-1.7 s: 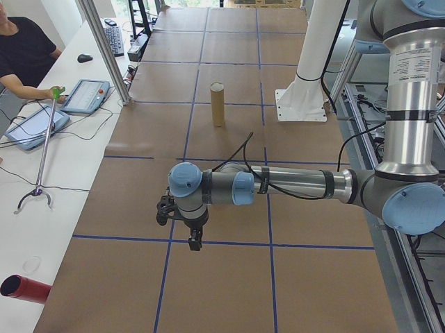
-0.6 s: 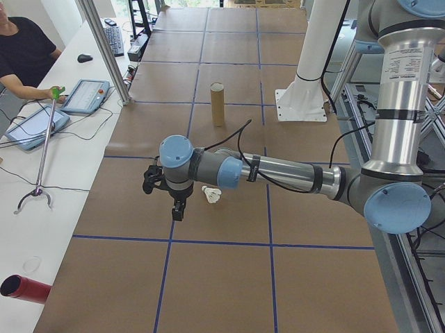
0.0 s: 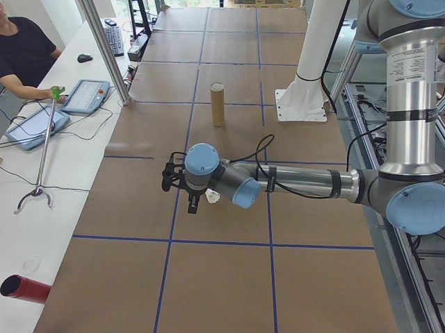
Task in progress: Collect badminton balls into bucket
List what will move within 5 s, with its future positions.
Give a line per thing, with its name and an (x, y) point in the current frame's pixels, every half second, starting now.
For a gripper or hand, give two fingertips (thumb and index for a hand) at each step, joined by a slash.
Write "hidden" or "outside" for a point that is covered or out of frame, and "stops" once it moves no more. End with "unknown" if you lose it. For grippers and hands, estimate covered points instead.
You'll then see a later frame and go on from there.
white shuttlecock: (211, 194) (211, 194) (211, 194) (211, 194) (211, 194) hidden hidden hidden hidden (229, 114) (232, 100)
black robot gripper: (191, 214)/(194, 210) (199, 209)/(203, 206) (206, 207)/(207, 203) (212, 206)/(211, 200) (219, 204)/(214, 197) (221, 198)/(216, 192) (222, 191)/(219, 187) (224, 182)/(220, 178) (222, 153)/(220, 150) (230, 121)/(229, 117) (233, 100)/(233, 97)

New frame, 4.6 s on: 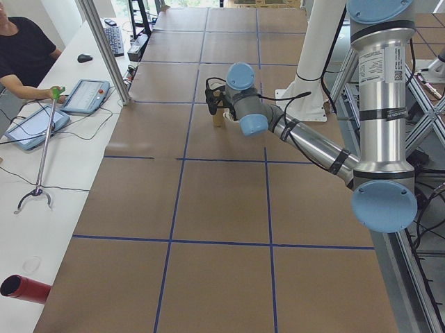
white shuttlecock: (229, 114) (232, 97) (235, 80) (236, 65) (224, 62) (219, 67) (213, 71) (215, 76) (216, 80) (217, 84) (217, 86)
black robot gripper: (232, 116)/(230, 112) (233, 98)/(234, 94) (235, 79)/(238, 76) (235, 64)/(239, 61) (223, 62)/(225, 59) (219, 67)/(221, 63) (216, 71)/(218, 67) (217, 75)/(219, 71) (218, 77)/(220, 74) stops
person's hand: (60, 89)/(65, 97) (60, 89)/(65, 97) (60, 89)/(65, 97) (60, 89)/(65, 97) (60, 89)/(65, 97) (60, 89)/(65, 97) (60, 89)/(65, 97) (58, 90)/(65, 96) (56, 89)/(65, 95) (54, 83)/(67, 93) (54, 80)/(67, 92)

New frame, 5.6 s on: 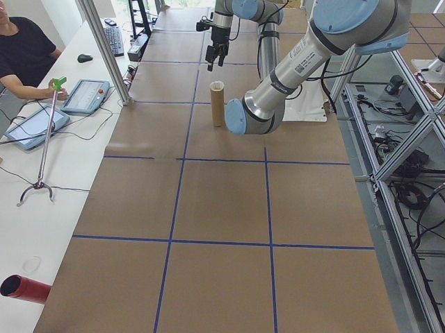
black robot gripper: (210, 71)/(220, 66) (189, 100)/(202, 92) (169, 130)/(184, 117) (166, 170)/(179, 160) (172, 216)/(180, 210) (176, 243)/(182, 240) (180, 247)/(186, 244) (183, 251)/(188, 247) stops
person's hand: (54, 80)/(67, 92) (54, 80)/(68, 91) (55, 79)/(69, 90) (57, 81)/(70, 90) (59, 84)/(70, 91) (60, 85)/(70, 91) stops

